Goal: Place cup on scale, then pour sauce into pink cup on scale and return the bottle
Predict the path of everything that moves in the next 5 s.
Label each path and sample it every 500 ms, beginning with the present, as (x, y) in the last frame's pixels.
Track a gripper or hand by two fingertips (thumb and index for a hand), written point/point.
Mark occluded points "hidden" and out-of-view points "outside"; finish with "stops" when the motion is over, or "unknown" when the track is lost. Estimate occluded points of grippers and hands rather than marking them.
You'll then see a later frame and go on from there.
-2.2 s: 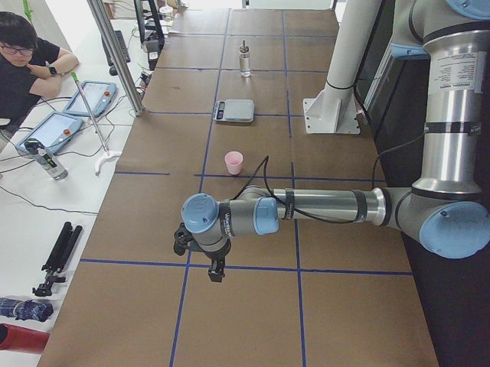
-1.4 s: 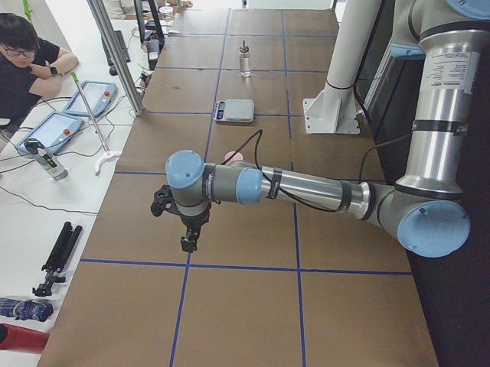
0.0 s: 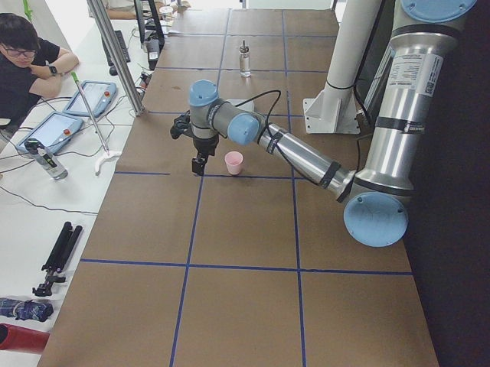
pink cup: (234, 162) (234, 162) (234, 162) (234, 162) (234, 162) (234, 162) (234, 154) (234, 140) (235, 125) (236, 113) (237, 102)
human hand on the left: (32, 67)/(28, 66) (37, 63)/(33, 62) (43, 59)/(39, 59) (50, 56)/(48, 57) (63, 57)/(65, 58) (75, 57)/(81, 59) (81, 57)/(89, 60) stops
human hand on the right: (35, 67)/(30, 71) (47, 69)/(44, 73) (58, 70)/(59, 76) (68, 71)/(71, 77) (73, 71)/(76, 77) (77, 71)/(81, 77) stops
robot's left gripper: (207, 168)/(214, 150) (220, 165)/(220, 146) (226, 169)/(224, 152) (231, 172)/(229, 155) (233, 175)/(232, 158) (236, 174)/(234, 160) (235, 170)/(235, 166) (237, 161)/(237, 160) (237, 123)/(237, 123) (240, 99)/(240, 98) (241, 99)/(241, 99)

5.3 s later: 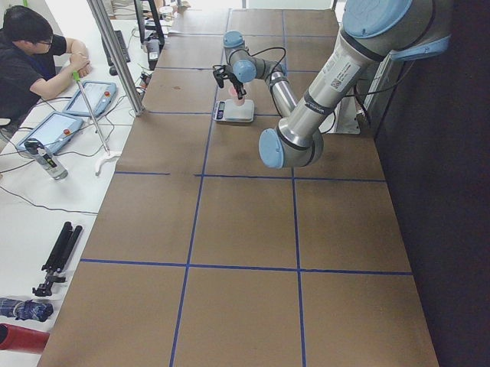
robot's left gripper: (241, 100)/(240, 100) (241, 102)/(240, 101) (240, 105)/(239, 102) (242, 103)/(237, 89) (233, 105)/(231, 90) (222, 112)/(224, 97) (210, 121)/(215, 106) (206, 130)/(214, 115) (206, 132)/(214, 117) (206, 133)/(213, 119) (205, 136)/(213, 121)
robot's right gripper: outside (239, 3)/outside (239, 3)/outside (242, 5)/(244, 1) (253, 19)/(254, 14) (262, 32)/(263, 26) (267, 44)/(266, 37) (263, 53)/(261, 45) (260, 56)/(258, 48) (259, 62)/(257, 53) (257, 64)/(255, 55)

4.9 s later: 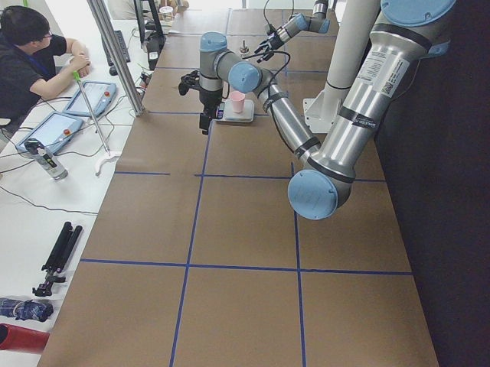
clear glass sauce bottle: (244, 61) (244, 61) (244, 61) (244, 61) (244, 61) (244, 61) (244, 61) (243, 60) (240, 57) (236, 51) (234, 48)
robot's right gripper: (257, 64)/(255, 55) (255, 63)/(253, 54) (253, 67)/(251, 57) (250, 66)/(248, 56) (248, 66)/(246, 57) (245, 68)/(243, 58) (244, 67)/(242, 58) (242, 67)/(241, 60) (238, 62)/(236, 56) (234, 56)/(233, 49) (230, 55)/(228, 47)

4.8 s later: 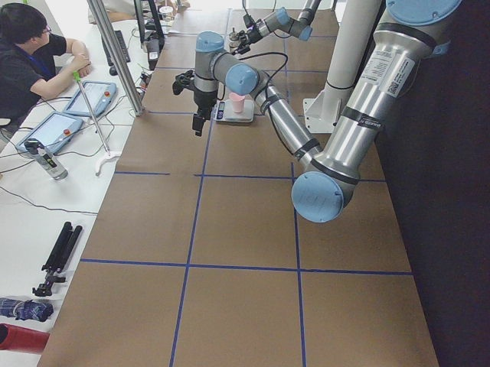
clear glass sauce bottle: (234, 47) (234, 49) (233, 50) (233, 52) (232, 60) (231, 67) stops
robot's left gripper: (199, 136)/(207, 121) (197, 137)/(206, 123) (187, 152)/(199, 138) (176, 176)/(191, 161) (166, 206)/(185, 191) (155, 219)/(177, 205) (153, 223)/(177, 211) (150, 237)/(175, 224) (151, 243)/(176, 229) stops
robot's right gripper: (232, 55)/(230, 47) (229, 56)/(226, 47) (227, 57)/(224, 45) (230, 63)/(228, 50) (232, 68)/(229, 56) (229, 74)/(227, 62) stops

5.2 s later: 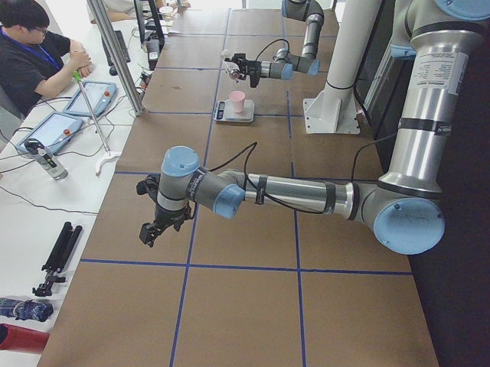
clear glass sauce bottle: (232, 69) (232, 69) (232, 69) (232, 69) (233, 70) (231, 69) (230, 69) (232, 65) (234, 59) (234, 53) (234, 51)
human hand on the left: (83, 52)/(90, 57) (83, 52)/(91, 57) (84, 53)/(92, 58) (86, 55)/(94, 59) (88, 56)/(96, 61) (88, 57)/(96, 62) (89, 58)/(96, 63) (89, 59)/(96, 63) (86, 59)/(93, 63) (78, 59)/(85, 63) (74, 56)/(81, 61)
human hand on the right: (81, 70)/(84, 76) (82, 70)/(85, 76) (79, 62)/(81, 66) (71, 39)/(70, 38) (63, 16)/(58, 10) (61, 8)/(57, 4) (59, 2)/(56, 0) (57, 4)/(54, 0) (60, 17)/(60, 13) (75, 47)/(82, 47) (80, 62)/(88, 65)
robot's left gripper: (151, 244)/(176, 230) (151, 244)/(175, 230) (150, 243)/(175, 229) (150, 243)/(175, 229) (150, 243)/(175, 229) (150, 242)/(174, 228) (148, 240)/(173, 226) (145, 237)/(170, 224) (150, 246)/(174, 231) (159, 255)/(182, 238) (160, 256)/(183, 238)
robot's right gripper: (227, 71)/(227, 61) (227, 71)/(227, 61) (228, 71)/(227, 61) (228, 72)/(227, 61) (227, 72)/(227, 61) (228, 73)/(227, 62) (228, 77)/(226, 64) (231, 73)/(229, 61) (231, 62)/(231, 53) (230, 55)/(230, 47) (231, 56)/(232, 49)

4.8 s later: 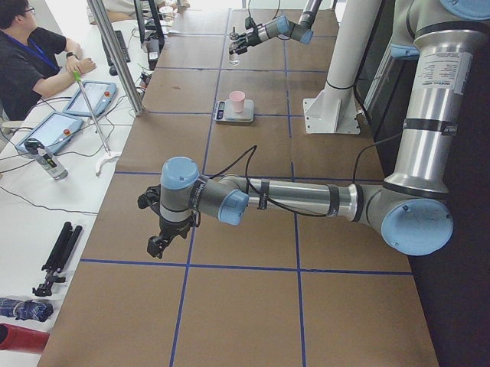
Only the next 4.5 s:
human hand on the left: (74, 59)/(80, 63) (74, 53)/(81, 58) (53, 79)/(58, 84) (29, 108)/(34, 113) (17, 124)/(20, 128) outside outside outside outside outside
human hand on the right: (83, 63)/(93, 66) (77, 61)/(82, 65) (78, 65)/(83, 69) (79, 69)/(85, 74) (80, 66)/(85, 68) (80, 53)/(82, 50) (80, 48)/(81, 43) stops

